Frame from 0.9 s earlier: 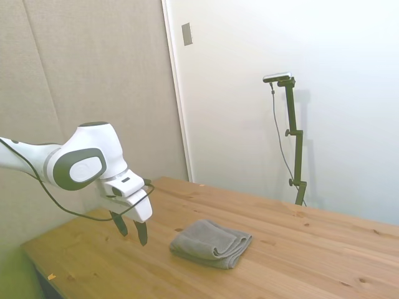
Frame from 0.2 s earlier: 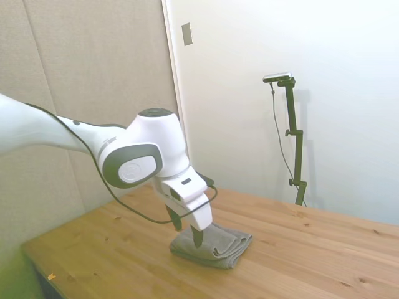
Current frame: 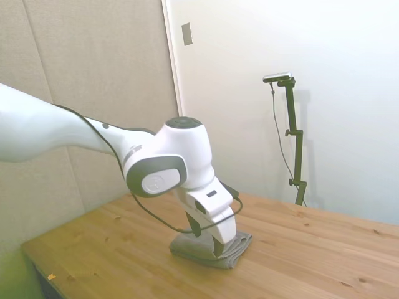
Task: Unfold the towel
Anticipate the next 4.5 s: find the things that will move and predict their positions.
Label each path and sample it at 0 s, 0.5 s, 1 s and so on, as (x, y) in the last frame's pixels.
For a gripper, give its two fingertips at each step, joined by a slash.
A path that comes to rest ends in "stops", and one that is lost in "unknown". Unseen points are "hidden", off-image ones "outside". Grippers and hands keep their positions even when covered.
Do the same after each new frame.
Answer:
gray towel: (211, 244) (211, 244) (211, 244) (211, 244) (210, 244) (208, 242) (200, 236) (193, 231) (188, 238) (185, 242)
gripper: (217, 253)/(198, 235) (226, 256)/(206, 237) (220, 259)/(200, 240) (219, 259)/(201, 242) (211, 246)/(203, 239) (193, 221)/(192, 220) (168, 207)/(168, 207) (154, 207)/(154, 207) (142, 206)/(142, 206) (153, 211)/(145, 207)

